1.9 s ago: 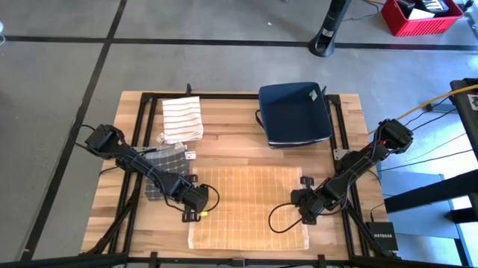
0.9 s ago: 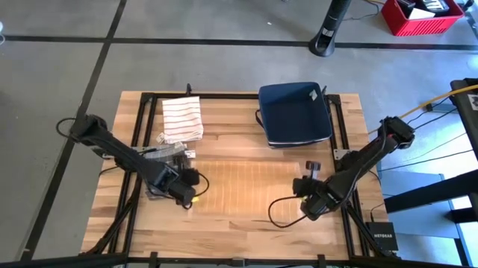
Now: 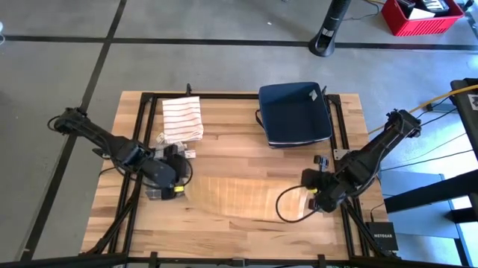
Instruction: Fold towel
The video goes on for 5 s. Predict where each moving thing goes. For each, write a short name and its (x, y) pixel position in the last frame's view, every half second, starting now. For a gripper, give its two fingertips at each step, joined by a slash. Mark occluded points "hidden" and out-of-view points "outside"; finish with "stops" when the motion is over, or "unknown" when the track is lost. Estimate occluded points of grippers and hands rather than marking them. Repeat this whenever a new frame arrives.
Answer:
orange checked towel: (246, 197) (247, 154) (245, 191) (239, 198) (238, 199) (239, 199) stops
robot's left gripper: (188, 177)/(188, 177) (193, 158)/(193, 158) (191, 209)/(191, 209) (177, 225)/(177, 230) (208, 188)/(208, 193) (203, 189)/(204, 194) (230, 190)/(229, 195) (244, 196)/(243, 200) (250, 200)/(249, 204) (263, 198)/(263, 202) (270, 199)/(270, 203)
robot's right gripper: (302, 186)/(302, 185) (302, 162)/(302, 162) (300, 204)/(300, 204) (313, 219)/(313, 210) (272, 200)/(274, 191) (285, 204)/(285, 195) (293, 210)/(295, 202) (299, 210)/(304, 204) (292, 204)/(300, 199) (287, 201)/(291, 198) (286, 197)/(288, 195)

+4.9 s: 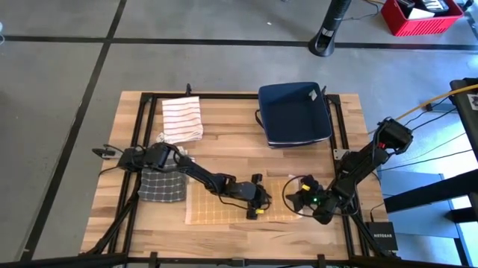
orange checked towel: (243, 200) (238, 199) (234, 198) stops
robot's left gripper: (271, 199)/(271, 203) (269, 198)/(269, 202) (259, 197)/(258, 201) (249, 196)/(249, 199) (249, 194)/(249, 198) (216, 202)/(216, 205) (228, 199)/(228, 203) (205, 199)/(206, 203) (210, 199)/(211, 203) (211, 200)/(212, 203) (196, 208)/(196, 211)
robot's right gripper: (286, 196)/(288, 194) (279, 198)/(279, 198) (272, 190)/(272, 189) (265, 187)/(265, 187) (253, 188)/(253, 188) (253, 189)/(253, 189) (236, 192)/(236, 191) (234, 194)/(235, 193) (229, 193)/(229, 192) (225, 195)/(227, 194) (223, 203)/(228, 198)

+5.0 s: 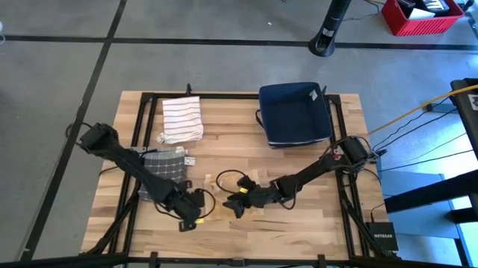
orange checked towel: (234, 194) (234, 194) (235, 194) (235, 194) (235, 194) (234, 194) (230, 192) (226, 185) (225, 174) (223, 163) (223, 157)
robot's left gripper: (196, 208)/(196, 211) (220, 200)/(220, 204) (211, 193)/(211, 197) (216, 201)/(217, 205) (208, 200)/(208, 203) (220, 187)/(221, 191) (212, 192)/(213, 196) (211, 207)/(212, 211) (211, 192)/(211, 196) (204, 179)/(206, 182) (205, 157)/(207, 160)
robot's right gripper: (223, 203)/(228, 198) (228, 230)/(227, 220) (239, 209)/(241, 198) (241, 207)/(243, 197) (243, 210)/(245, 200) (238, 211)/(239, 199) (247, 199)/(250, 189) (237, 174)/(239, 164) (249, 195)/(250, 183) (238, 194)/(240, 184) (237, 164)/(240, 154)

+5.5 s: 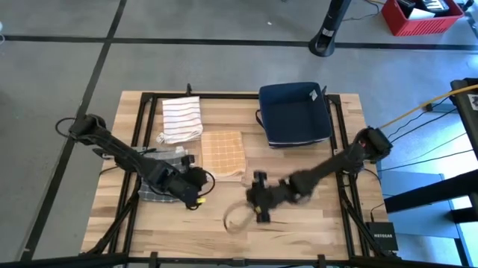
gray checked towel: (163, 175) (163, 175) (163, 175) (163, 175) (165, 170) (167, 173) (175, 190) (185, 184) (197, 168) (218, 112) (217, 146)
robot's left gripper: (206, 177)/(207, 181) (195, 187)/(194, 200) (165, 195)/(166, 206) (165, 192)/(166, 201) (168, 184)/(169, 190) (171, 192)/(171, 192) (174, 202)/(174, 202) (178, 192)/(178, 193) (188, 169)/(188, 170) (206, 109)/(206, 110) (221, 147)/(221, 148)
robot's right gripper: (245, 201)/(245, 190) (254, 227)/(255, 215) stops

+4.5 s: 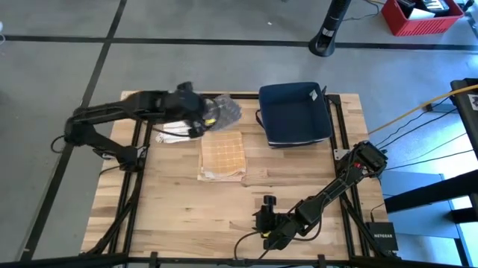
orange checked towel: (223, 156) (223, 156) (223, 162) (223, 167) hidden hidden hidden hidden hidden hidden hidden
gray checked towel: (218, 112) (217, 146) (226, 157) (227, 163) (227, 170) (225, 178) (223, 184) (223, 189) (225, 190) (229, 177) (231, 165)
robot's left gripper: (206, 109)/(206, 110) (221, 147)/(221, 148) (228, 155)/(228, 156) (228, 166)/(228, 167) (229, 172)/(228, 173) (225, 184)/(225, 185) (222, 194)/(222, 195) (222, 197)/(220, 201) (220, 201)/(217, 210) (223, 184)/(224, 191) (229, 165)/(231, 172)
robot's right gripper: (252, 227)/(253, 215) (253, 229)/(253, 217) (253, 228)/(253, 216) (252, 204)/(255, 193) (250, 185)/(254, 176) (250, 185)/(254, 176) (249, 183)/(253, 174) (249, 184)/(253, 175) (251, 188)/(254, 179) (264, 196)/(266, 186) (264, 196)/(265, 185)

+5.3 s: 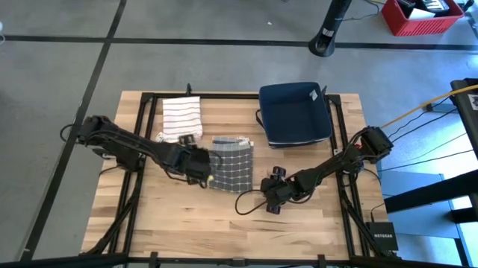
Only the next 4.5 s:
white striped towel: (182, 120) (182, 120) (182, 120) (182, 120) (182, 119) (189, 118) (198, 117) (208, 122) (219, 136) (228, 147)
robot's left gripper: (201, 153)/(203, 160) (184, 142)/(187, 149) (185, 134)/(187, 140) (185, 137)/(186, 143) (186, 135)/(187, 141) (189, 138)/(189, 139) (193, 130)/(193, 130) (212, 116)/(212, 117) (220, 130)/(220, 130) (224, 141)/(224, 142)

